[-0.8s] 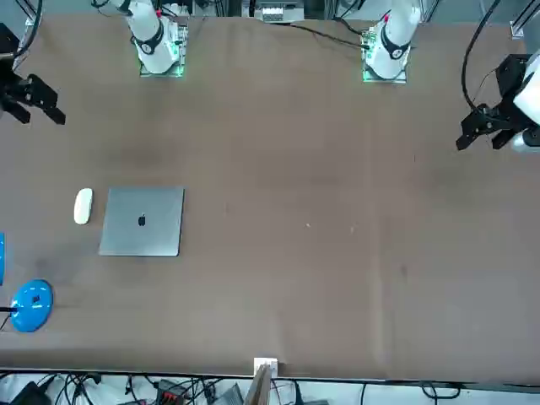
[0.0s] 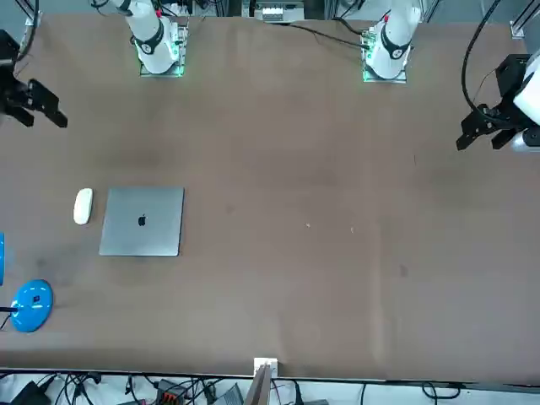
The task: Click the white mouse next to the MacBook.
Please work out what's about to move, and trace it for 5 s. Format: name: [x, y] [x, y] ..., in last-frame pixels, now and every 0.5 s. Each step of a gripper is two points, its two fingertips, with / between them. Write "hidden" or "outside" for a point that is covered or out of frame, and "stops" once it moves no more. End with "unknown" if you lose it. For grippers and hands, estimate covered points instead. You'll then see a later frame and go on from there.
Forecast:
left gripper: [65, 126]/[30, 124] [67, 151]/[36, 148] [72, 170]/[46, 167] [78, 178]/[59, 176] [81, 180]/[69, 179] [83, 184]/[75, 184] [86, 189]/[80, 189] [89, 192]/[84, 193] [91, 193]/[87, 194] stops

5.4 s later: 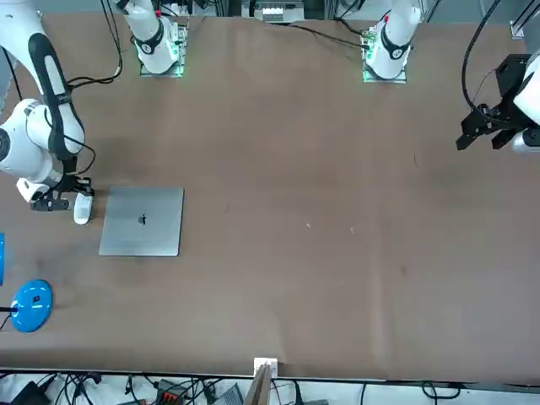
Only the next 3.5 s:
left gripper: [94, 195]/[89, 195] [92, 194]/[87, 194] [85, 193]/[79, 193] [65, 186]/[55, 186] [53, 176]/[32, 176] [56, 162]/[22, 162] [60, 147]/[25, 147] [65, 131]/[29, 133]

